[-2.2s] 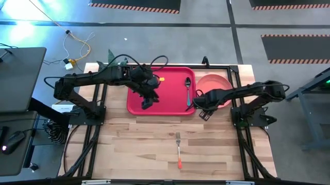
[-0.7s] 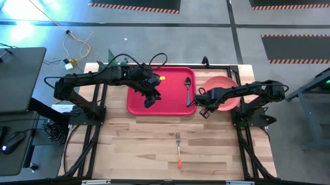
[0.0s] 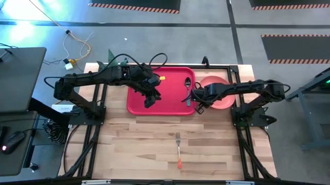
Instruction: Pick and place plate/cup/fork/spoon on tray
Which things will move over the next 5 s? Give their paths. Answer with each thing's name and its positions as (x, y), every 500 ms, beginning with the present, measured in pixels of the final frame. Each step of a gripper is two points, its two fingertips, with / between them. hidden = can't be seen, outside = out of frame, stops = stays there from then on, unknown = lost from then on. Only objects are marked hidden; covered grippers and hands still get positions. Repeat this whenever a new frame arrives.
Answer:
salmon pink plate: (217, 92) (212, 86) (202, 78) (190, 67) (179, 63) (172, 71) (167, 78) (162, 85) (158, 90) stops
robot's left gripper: (160, 95)/(161, 98) (160, 95)/(161, 98) (160, 96)/(161, 99) (160, 102)/(160, 103) (148, 96)/(148, 98) (143, 98)/(144, 99) (140, 99)/(141, 101) stops
robot's right gripper: (205, 103)/(205, 103) (201, 97)/(201, 97) (194, 91)/(194, 91) (186, 84)/(186, 84) (176, 79)/(176, 79) (170, 88)/(170, 88) (167, 98)/(167, 98) (165, 105)/(165, 105) stops

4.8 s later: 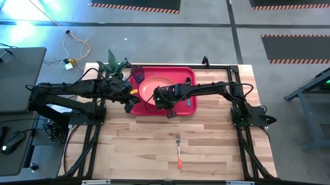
robot's right gripper: (164, 105)/(164, 105) (165, 107)/(165, 107) (164, 108)/(164, 108) (164, 109)/(164, 107) (168, 113)/(168, 112) (171, 129)/(172, 128) (174, 139)/(176, 138) (176, 147)/(180, 145) (176, 149)/(180, 147) (177, 150)/(181, 148) (179, 148)/(180, 148)

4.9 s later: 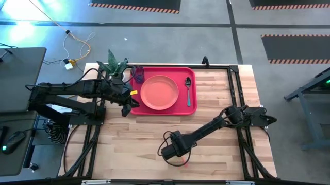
fork with orange handle: (180, 150) (178, 148) (173, 135) (171, 115) (173, 102) (176, 93) (178, 85) (182, 88) (186, 91) (185, 93) (183, 94)
robot's left gripper: (139, 104)/(140, 105) (138, 104)/(139, 106) (138, 104)/(138, 106) (139, 101)/(139, 103) (139, 99)/(139, 101) stops
robot's right gripper: (179, 148)/(179, 148) (177, 146)/(177, 146) (172, 136)/(172, 136) (169, 112)/(169, 112) (173, 94)/(173, 94) (176, 85)/(176, 85) (177, 81)/(177, 81) (178, 79)/(178, 79) (185, 88)/(185, 88) (182, 92)/(182, 92) (182, 91)/(182, 91)

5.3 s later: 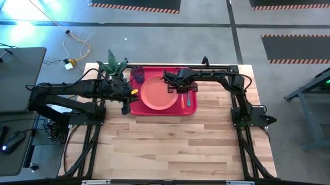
robot's left gripper: (139, 97)/(139, 99) (138, 97)/(139, 99) (138, 96)/(138, 98) (138, 94)/(138, 96) (138, 94)/(138, 96) (138, 94)/(138, 96) (136, 94)/(136, 96) (127, 92)/(128, 94) (125, 95)/(125, 97) (128, 99)/(128, 101) (130, 101)/(130, 102)
robot's right gripper: (182, 92)/(182, 92) (182, 90)/(182, 90) (182, 92)/(182, 92) (182, 91)/(182, 91) (182, 91)/(183, 91) (184, 90)/(185, 90) (181, 88)/(182, 88) (167, 85)/(168, 85) (156, 91)/(157, 90) (159, 85)/(160, 84) (198, 74)/(199, 72)

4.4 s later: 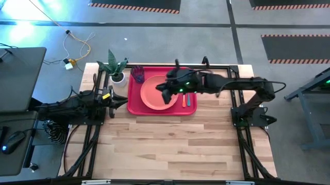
robot's right gripper: (156, 88)/(157, 87) (191, 73)/(192, 71) (209, 85)/(209, 84) (211, 101)/(211, 99) (210, 108)/(210, 107) (207, 115)/(207, 113) stops

